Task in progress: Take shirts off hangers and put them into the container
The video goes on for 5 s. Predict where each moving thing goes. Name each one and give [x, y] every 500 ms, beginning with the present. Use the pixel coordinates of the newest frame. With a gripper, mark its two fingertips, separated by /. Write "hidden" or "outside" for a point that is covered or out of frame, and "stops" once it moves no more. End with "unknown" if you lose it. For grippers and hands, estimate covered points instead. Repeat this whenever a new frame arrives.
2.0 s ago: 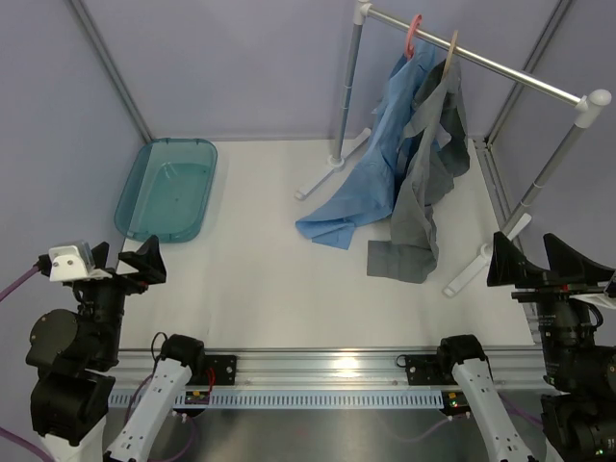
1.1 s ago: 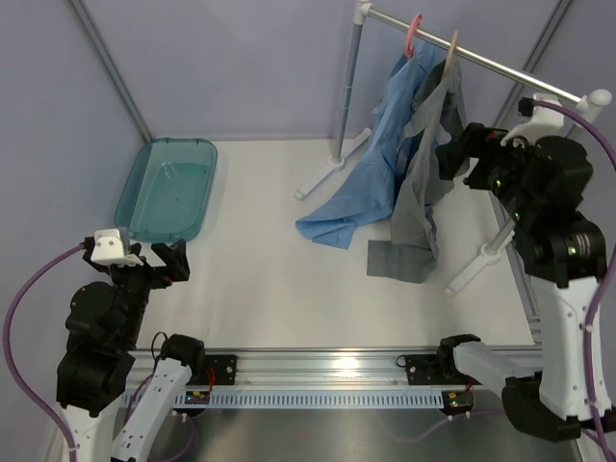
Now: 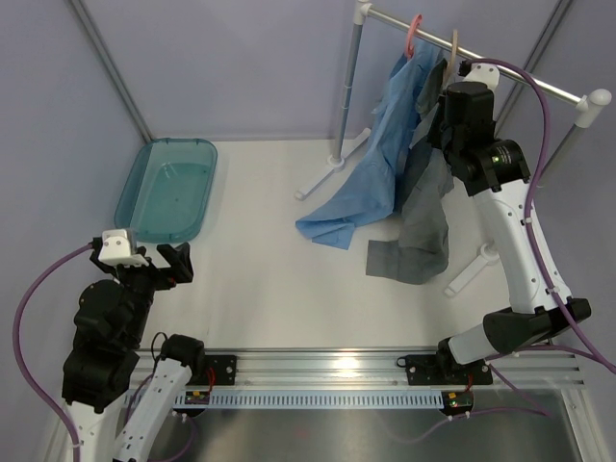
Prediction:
gray shirt: [423, 187] [428, 189] [428, 216] [401, 239] [359, 247] [317, 256] [317, 257] [318, 258] [318, 258] [318, 261] [316, 269]
beige hanger: [446, 102] [455, 102] [447, 146] [403, 181] [342, 188] [282, 195] [280, 197] [280, 197] [280, 198] [279, 202] [273, 209]
blue shirt: [377, 164] [377, 164] [377, 164] [370, 158] [358, 149] [345, 140] stops
robot's left gripper: [146, 247]/[187, 243] [146, 247]/[187, 243] [146, 243]/[187, 240] [157, 227]/[198, 226] [177, 188]/[216, 191] [207, 166]/[239, 173] [262, 170]/[293, 176] [268, 165]/[290, 168] [277, 166]/[295, 169] [286, 171]/[292, 172] [278, 182]/[284, 183]
robot's right gripper: [437, 126]/[447, 128] [449, 124]/[451, 124] [459, 155]/[461, 155] [427, 227]/[429, 227] [386, 205]/[387, 204] [325, 202]/[326, 201] [317, 201]/[318, 200] [321, 204]/[322, 203] [320, 206]/[321, 205] [320, 207]/[322, 206] [322, 210]/[346, 195]

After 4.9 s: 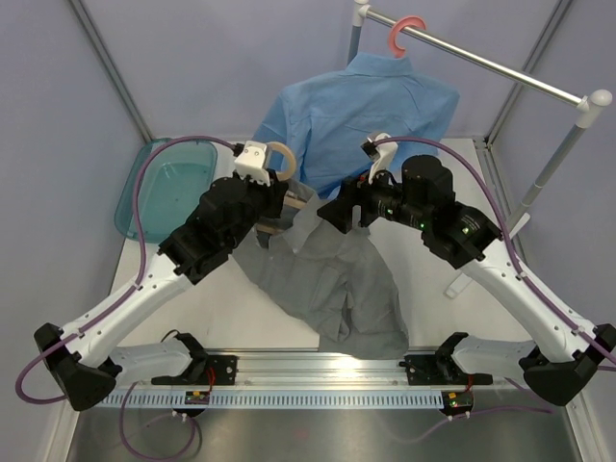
gray shirt: [318, 269] [305, 267] [297, 267] [297, 266] [299, 262] [301, 260] [301, 267] stops
beige hanger: [275, 210] [256, 202] [241, 202] [243, 205] [244, 209] [246, 212] [260, 216] [267, 219] [269, 222] [269, 225] [285, 230]
robot's left gripper: [280, 182]/[286, 184] [258, 176]/[264, 177] [241, 178]/[247, 177] [241, 180]/[247, 180] [242, 185]/[248, 185] [240, 194]/[247, 195] [258, 189]/[263, 189] [264, 195]/[269, 196] [268, 198]/[273, 199] [267, 198]/[273, 199] [240, 201]/[276, 210]
robot's right gripper: [320, 211]/[342, 196] [306, 218]/[332, 209] [274, 225]/[299, 222] [283, 224]/[283, 224] [360, 208]/[360, 208] [381, 217]/[381, 217] [357, 247]/[369, 245] [373, 230]/[405, 219] [325, 241]/[345, 224] [316, 241]/[317, 240] [327, 247]/[328, 246]

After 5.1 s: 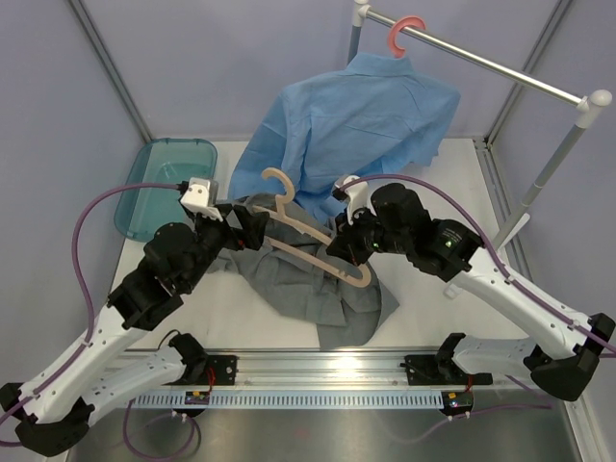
beige hanger: [289, 231] [299, 236] [330, 235] [402, 213] [449, 171] [481, 132] [481, 122] [469, 128] [467, 128] [463, 125] [459, 124]
robot's left gripper: [233, 206]/[268, 212] [242, 212]/[267, 214] [246, 209]/[246, 209] [250, 213]/[253, 213] [235, 222]/[271, 223] [220, 225]/[258, 229] [212, 227]/[250, 230] [211, 227]/[248, 230] [209, 228]/[247, 230] [245, 243]/[279, 249] [258, 258]/[290, 264]
robot's right gripper: [330, 249]/[331, 248] [339, 254]/[340, 254] [363, 259]/[364, 258] [436, 252]/[437, 251] [456, 219]/[457, 219] [478, 167]/[480, 167] [480, 154]/[481, 155] [467, 159]/[468, 159] [447, 162]/[483, 170] [451, 190]/[494, 196] [424, 237]/[462, 232]

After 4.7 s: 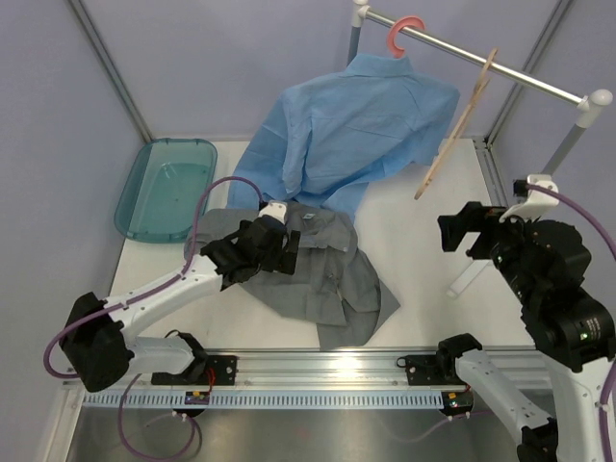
gray shirt: [302, 270] [302, 270] [304, 274] [249, 247] [186, 216] [177, 218] [177, 219] [175, 219] [174, 219] [174, 219] [167, 215]
robot's left gripper: [258, 252]/[291, 259] [262, 269]/[288, 272] [277, 275]/[279, 275] [198, 179]/[201, 178] [119, 121]/[122, 120] [147, 156]/[148, 155] [165, 196]/[191, 188] [167, 170]/[202, 154] [221, 271]/[253, 262] [233, 279]/[261, 271] [242, 269]/[242, 269]
robot's right gripper: [441, 216]/[483, 217] [422, 242]/[458, 235] [423, 246]/[459, 237] [421, 250]/[455, 239] [410, 258]/[440, 241] [402, 262]/[430, 245] [399, 262]/[427, 246] [404, 268]/[432, 249] [404, 274]/[431, 254] stops

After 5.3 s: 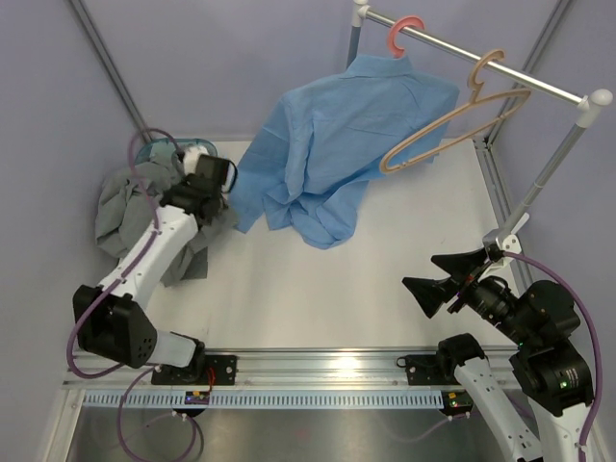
gray shirt: [162, 212] [160, 209] [159, 207] [160, 208] [161, 208] [161, 208] [161, 208] [160, 208] [163, 205] [166, 196] [165, 185]
robot's left gripper: [206, 207]/[206, 207] [140, 137]/[140, 137] [165, 190]/[170, 188] [139, 163]/[170, 146] [118, 248]/[144, 221] [108, 267]/[127, 237] [110, 261]/[127, 235] [120, 249]/[126, 240] [125, 235]/[125, 235] [147, 129]/[147, 129] [179, 163]/[179, 163]
robot's right gripper: [405, 277]/[432, 256] [403, 274]/[430, 254] [400, 269]/[428, 251] [403, 274]/[431, 254] [404, 285]/[430, 261] [402, 290]/[425, 264] [400, 291]/[423, 265] [398, 290]/[421, 264] [397, 289]/[420, 264] [396, 287]/[419, 263] [390, 278]/[414, 258]

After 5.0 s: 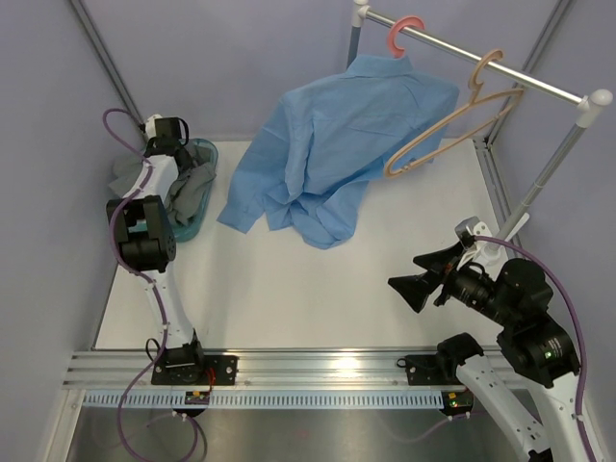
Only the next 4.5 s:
gray shirt: [165, 184] [170, 186] [173, 187] [173, 187] [175, 187] [180, 187] stops
robot's left gripper: [180, 166]/[180, 166] [182, 190]/[187, 185] [128, 147]/[152, 131] [135, 173]/[157, 160] [155, 176]/[167, 170] [180, 175]/[190, 170] [170, 174]/[191, 163] [133, 136]/[158, 121] [139, 164]/[163, 148] [160, 162]/[160, 162]
robot's right gripper: [390, 278]/[414, 258] [390, 277]/[413, 257] [389, 274]/[413, 254] [388, 272]/[413, 254] [388, 271]/[412, 254] [388, 271]/[412, 254] [388, 271]/[412, 254] [383, 268]/[408, 252] stops

